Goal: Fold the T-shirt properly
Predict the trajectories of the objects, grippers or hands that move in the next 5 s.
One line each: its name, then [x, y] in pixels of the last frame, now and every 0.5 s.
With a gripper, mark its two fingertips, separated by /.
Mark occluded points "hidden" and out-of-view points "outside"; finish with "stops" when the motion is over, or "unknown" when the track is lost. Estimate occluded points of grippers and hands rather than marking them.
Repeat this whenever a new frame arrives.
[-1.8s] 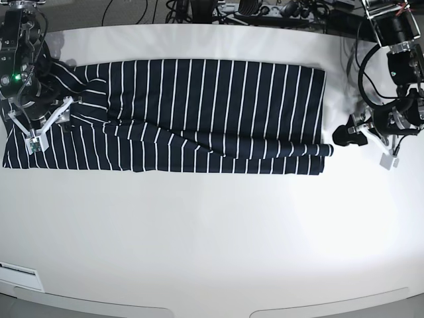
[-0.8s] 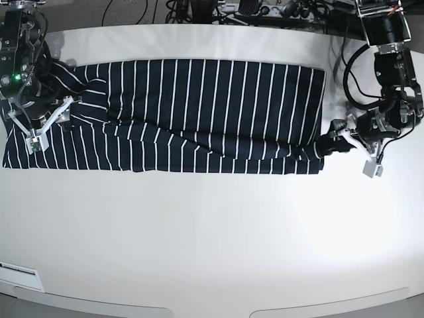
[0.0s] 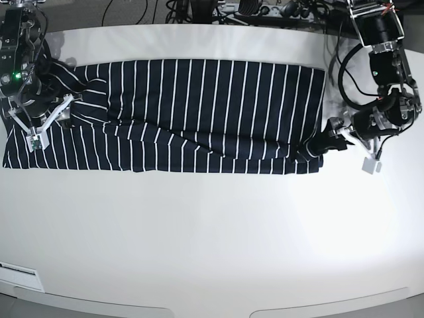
navy white-striped T-shirt: [166, 117] [166, 117] [166, 117] [166, 117] [166, 117] [166, 117] [170, 116] [195, 117] [195, 121] [185, 123] [170, 125]
robot's left gripper: [326, 142]/[311, 144] [338, 139]/[325, 143] [332, 143]/[321, 144] [331, 140]/[318, 143] [307, 141]/[294, 144] [304, 150]/[291, 153] [295, 151]/[293, 151] [332, 151]/[330, 152] [326, 153]/[325, 153] [308, 160]/[307, 160] [246, 153]/[245, 152]
robot's right gripper: [73, 130]/[53, 134] [74, 129]/[53, 133] [75, 120]/[54, 124] [75, 120]/[54, 124] [76, 119]/[55, 124] [76, 120]/[55, 124] [77, 119]/[56, 124] [83, 135]/[65, 142] [77, 136]/[76, 136] [84, 135]/[83, 135] [91, 135]/[90, 135]

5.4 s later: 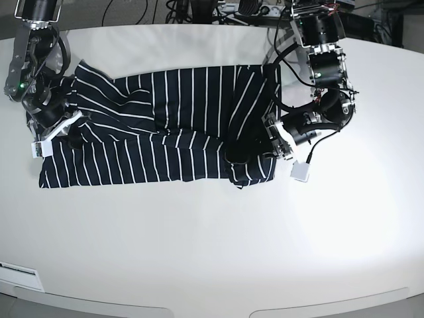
robot's left gripper: [230, 162]/[229, 161] [220, 165]/[219, 164] [205, 159]/[196, 154] [207, 168]/[203, 166] [198, 183]/[198, 182] [195, 171]/[195, 171] [196, 169]/[196, 169] [219, 154]/[219, 153] [178, 117]/[178, 117] [194, 147]/[194, 146] [199, 134]/[198, 134]

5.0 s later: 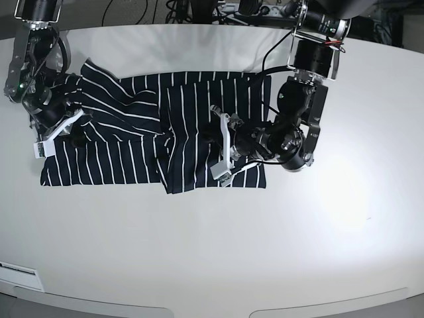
navy white-striped T-shirt: [152, 129] [150, 131] [166, 133] [179, 134] [180, 134] [166, 139] [115, 148] [110, 154] [141, 154] [160, 153] [169, 152]
robot's left gripper: [199, 134]/[198, 134] [201, 135]/[200, 135] [234, 136]/[234, 136] [239, 135]/[239, 135] [239, 135]/[239, 135] [252, 158]/[239, 145] [289, 202]/[273, 193] [272, 151]/[258, 142] [272, 151]/[258, 141] [270, 149]/[256, 140] [261, 160]/[260, 160]
robot's right gripper: [93, 133]/[93, 133] [95, 134]/[93, 134] [59, 148]/[41, 147] [77, 130]/[66, 127] [127, 125]/[116, 127] [115, 136]/[113, 136] [46, 153]/[44, 153] [93, 177]/[91, 178] [135, 175]/[133, 177] [219, 150]/[203, 177] [179, 211]/[178, 212]

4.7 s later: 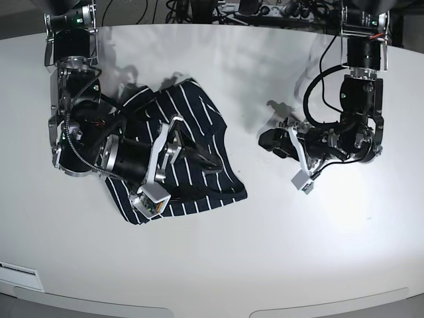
navy white-striped T-shirt: [169, 152] [169, 152] [169, 152] [162, 156] [163, 150] [171, 137] [180, 131] stops
robot's left gripper: [271, 151]/[259, 142] [236, 159]/[236, 159] [191, 101]/[191, 101] [212, 132]/[212, 131] [230, 156]/[229, 156] [225, 172]/[225, 171] [217, 184]/[217, 184] [223, 198]/[223, 198] [224, 180]/[224, 180] [258, 75]/[258, 75] outside
robot's right gripper: [222, 166]/[206, 193] [156, 222]/[155, 223] [147, 224]/[147, 225] [113, 199]/[112, 199] [103, 159]/[102, 159] [133, 106]/[132, 107] [159, 91]/[158, 91] [157, 113]/[156, 114] [106, 129]/[105, 130] [87, 61]/[86, 62] outside

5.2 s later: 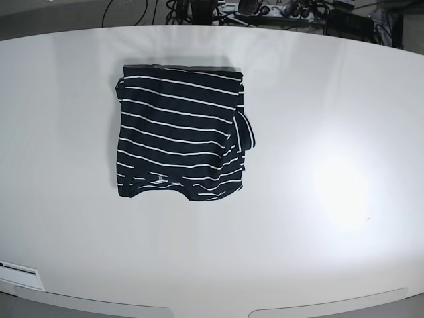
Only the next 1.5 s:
robot's left gripper: outside outside [266, 4]/[266, 4] outside
robot's right gripper: outside outside outside [174, 2]/[173, 2]

